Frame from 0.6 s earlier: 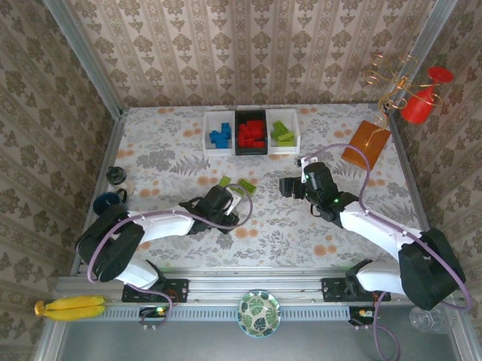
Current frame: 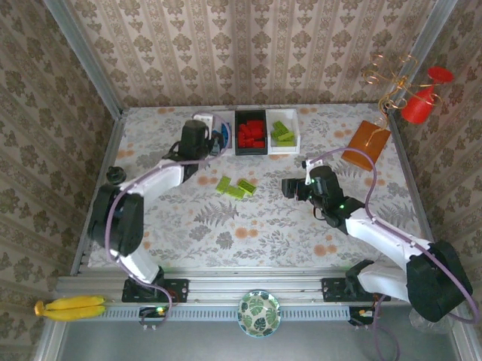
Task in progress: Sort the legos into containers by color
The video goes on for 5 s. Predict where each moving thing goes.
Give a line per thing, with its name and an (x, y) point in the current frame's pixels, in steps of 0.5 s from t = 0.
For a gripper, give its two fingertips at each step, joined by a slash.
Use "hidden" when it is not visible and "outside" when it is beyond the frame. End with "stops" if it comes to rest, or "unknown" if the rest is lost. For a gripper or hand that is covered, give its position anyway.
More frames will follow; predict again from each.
green lego brick: (246, 186) (246, 186) (248, 184) (255, 174) (263, 163) (278, 140) hidden hidden (284, 128) stops
green lego brick: (235, 192) (235, 192) (235, 192) (234, 191) (233, 191) (233, 191) (233, 191) (231, 190) (227, 188) (223, 189) (234, 177)
robot's left gripper: (211, 136)/(219, 136) (209, 116)/(223, 117) (193, 140)/(213, 139) (187, 172)/(206, 169) (187, 172)/(206, 169) (192, 174)/(211, 172) (195, 175)/(215, 174) (183, 192)/(204, 189) (175, 194)/(195, 190) stops
robot's right gripper: (287, 180)/(308, 178) (285, 180)/(307, 178) (258, 194)/(276, 187) (246, 190)/(258, 184) (246, 182)/(253, 178) (279, 138)/(286, 139) (275, 117)/(289, 119) (240, 174)/(259, 166) (222, 195)/(238, 180) (225, 202)/(237, 189) (228, 204)/(233, 196)

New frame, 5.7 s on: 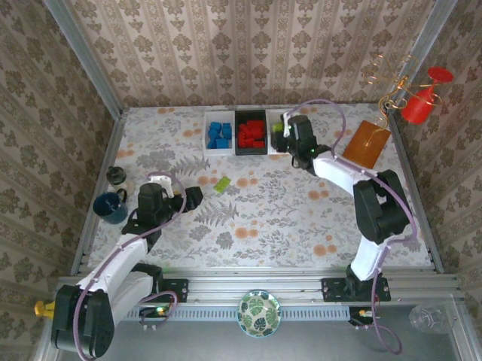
green lego brick: (278, 127) (287, 135) hidden hidden (290, 135) stops
green lego brick: (221, 183) (221, 183) (221, 183) hidden hidden hidden (275, 121) hidden hidden (282, 123) (282, 123)
robot's left gripper: (179, 192)/(199, 189) (188, 194)/(208, 192) (201, 187)/(221, 187) (213, 180)/(229, 184) (221, 180)/(228, 183) (245, 154)/(252, 156) (271, 121)/(277, 124) (278, 112)/(291, 117) (248, 120)/(267, 127) (168, 159)/(195, 159) (139, 170)/(166, 168)
robot's right gripper: (274, 136)/(282, 135) (281, 117)/(295, 119) (266, 147)/(285, 145) (275, 165)/(294, 164) (276, 167)/(295, 166) (292, 167)/(314, 167) (298, 173)/(321, 173) (300, 173)/(324, 173) (299, 175)/(323, 174) (310, 166)/(339, 166) (325, 167)/(352, 168)

